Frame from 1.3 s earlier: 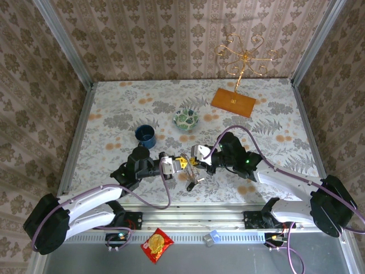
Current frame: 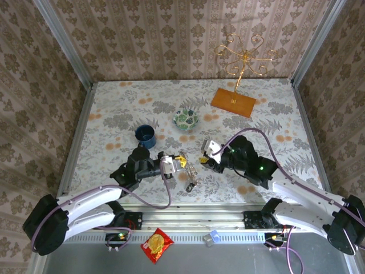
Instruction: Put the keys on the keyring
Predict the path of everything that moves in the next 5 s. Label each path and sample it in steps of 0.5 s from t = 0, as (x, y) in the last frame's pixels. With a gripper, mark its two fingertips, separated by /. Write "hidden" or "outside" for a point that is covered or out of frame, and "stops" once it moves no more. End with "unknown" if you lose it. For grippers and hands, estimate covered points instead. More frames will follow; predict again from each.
large metal keyring: (188, 167) (167, 164) (147, 162) (126, 159) (113, 159) (112, 159) (112, 159) (119, 159) (136, 161) (154, 165) (163, 172)
key with black tag: (190, 187) hidden hidden hidden hidden hidden hidden hidden hidden hidden (172, 180)
key with green tag: hidden hidden hidden (147, 170) (146, 171) hidden hidden hidden hidden (195, 173) hidden
robot's left gripper: (186, 160)/(186, 161) (172, 152)/(172, 152) (137, 149)/(137, 149) (113, 153)/(113, 153) (98, 154)/(98, 154) (98, 153)/(98, 153) (98, 153)/(98, 153) (99, 153)/(100, 153) (115, 151)/(115, 151) (144, 157)/(144, 157) (156, 164)/(156, 164)
robot's right gripper: (200, 158)/(202, 152) (206, 145)/(209, 142) (183, 151)/(186, 148) (153, 166)/(156, 162) (148, 169)/(152, 166) (148, 170)/(151, 167) (147, 169)/(150, 167) (158, 170)/(161, 167) (194, 174)/(198, 172) (202, 171)/(207, 168) (196, 176)/(201, 175)

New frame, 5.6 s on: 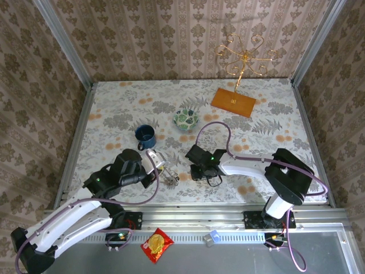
large metal keyring: (168, 174) (169, 174) (170, 174) (171, 174) (172, 174) (172, 174) (172, 174) (172, 174) (174, 173) (176, 172) (177, 171)
robot's left gripper: (162, 166)/(162, 167) (163, 166)/(163, 166) (163, 166)/(163, 166) (166, 166)/(166, 166) (167, 167)/(167, 167) (167, 167)/(168, 167) (167, 167)/(168, 167) (168, 167)/(168, 167) (170, 166)/(170, 166) (173, 166)/(173, 166) (175, 167)/(175, 167)
robot's right gripper: (195, 175)/(200, 174) (196, 174)/(198, 174) (198, 172)/(198, 172) (205, 174)/(205, 174) (205, 177)/(206, 176) (204, 178)/(207, 177) (203, 176)/(205, 175) (204, 175)/(204, 175) (196, 157)/(196, 157) (191, 156)/(191, 156) (187, 156)/(187, 156)

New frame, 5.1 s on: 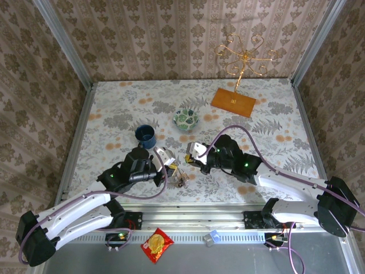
large metal keyring: (177, 171) (177, 170) (177, 170) (177, 170) (177, 170) (177, 170) (177, 170) (180, 166) (184, 172) stops
key with black tag: (181, 184) (181, 184) (182, 184) (182, 184) (182, 184) (182, 184) (182, 184) (181, 181) (188, 194) stops
key with green tag: (186, 159) (184, 164) hidden hidden hidden hidden hidden (183, 167) (185, 169) stops
robot's right gripper: (186, 158)/(186, 158) (185, 163)/(185, 162) (184, 164)/(184, 164) (184, 163)/(184, 163) (183, 164)/(183, 163) (182, 165)/(182, 165) (182, 166)/(182, 166) (184, 175)/(184, 166) (187, 166)/(188, 159) (184, 167)/(185, 162) (184, 167)/(184, 166)

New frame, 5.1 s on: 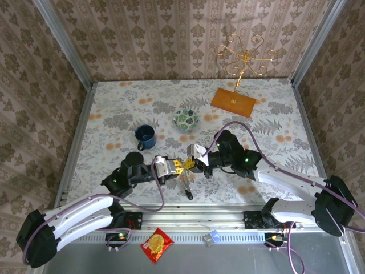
robot's right gripper: (185, 166)/(185, 166) (185, 166)/(185, 166) (186, 166)/(186, 166) (185, 169)/(185, 169) (190, 168)/(191, 161) (188, 168)/(188, 163) (188, 167)/(188, 166) stops

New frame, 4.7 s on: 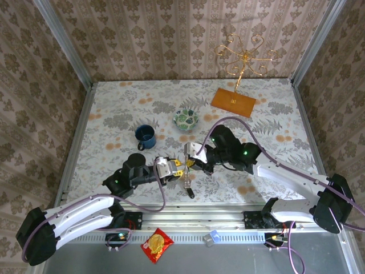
robot's right gripper: (187, 164)/(187, 164) (187, 168)/(187, 168) (187, 169)/(187, 164) (188, 168)/(188, 161) (186, 166)/(186, 166) (186, 166)/(186, 166) (188, 169)/(187, 165) (189, 169)/(189, 166) (189, 167)/(189, 167) (191, 171)/(191, 165) (188, 169)/(188, 166)

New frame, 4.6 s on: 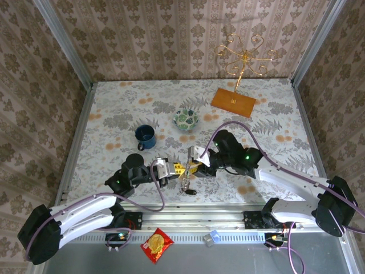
robot's left gripper: (184, 169)/(185, 169) (185, 167)/(185, 167) (184, 164)/(185, 170) (184, 167)/(185, 172) (184, 168)/(185, 172) (184, 169)/(184, 170) (185, 168)/(185, 168) (186, 167)/(186, 167) (184, 161)/(185, 166) (186, 167)/(186, 167) (185, 167)/(185, 167)

